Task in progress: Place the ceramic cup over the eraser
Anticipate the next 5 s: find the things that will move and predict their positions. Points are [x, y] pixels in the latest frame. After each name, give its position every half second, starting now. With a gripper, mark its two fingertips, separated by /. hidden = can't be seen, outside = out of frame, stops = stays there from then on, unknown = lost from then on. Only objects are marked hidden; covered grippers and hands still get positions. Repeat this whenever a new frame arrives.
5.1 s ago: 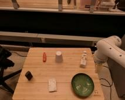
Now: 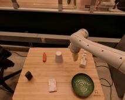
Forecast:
white ceramic cup: [59, 57] [59, 57] [59, 58] [59, 58] [59, 58] [59, 59] [59, 59] [59, 59] stops
robot's right gripper: [74, 61]/[69, 50] [71, 61]/[66, 50] [68, 61]/[62, 51] [67, 61]/[61, 51] [65, 61]/[59, 52] [65, 61]/[59, 52] [64, 61]/[58, 53] [63, 62]/[57, 53] [62, 60]/[58, 56] [60, 58]/[59, 58] [59, 58]/[58, 57]

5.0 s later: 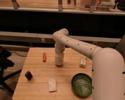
white ceramic cup: [59, 60] [56, 61] [54, 62] [51, 63] [48, 64] [46, 65] [43, 66] [40, 66] [37, 67] [35, 68] [32, 69]
robot's right gripper: [59, 58]/[58, 57] [57, 57]/[56, 56] [53, 57]/[52, 56] [49, 57]/[48, 56] [47, 57]/[46, 56] [41, 58]/[40, 58] [37, 60]/[36, 60] [36, 61]/[34, 61] [33, 64]/[32, 63] [32, 66]/[30, 65] [31, 67]/[30, 67]

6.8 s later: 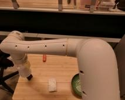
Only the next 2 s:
white ceramic cup: [25, 71] [26, 72] [27, 73] [28, 73] [29, 74]
robot's right gripper: [24, 68]/[23, 68] [25, 70]/[24, 70] [26, 71]/[25, 70] [27, 71]/[26, 71] [30, 72]/[25, 71]

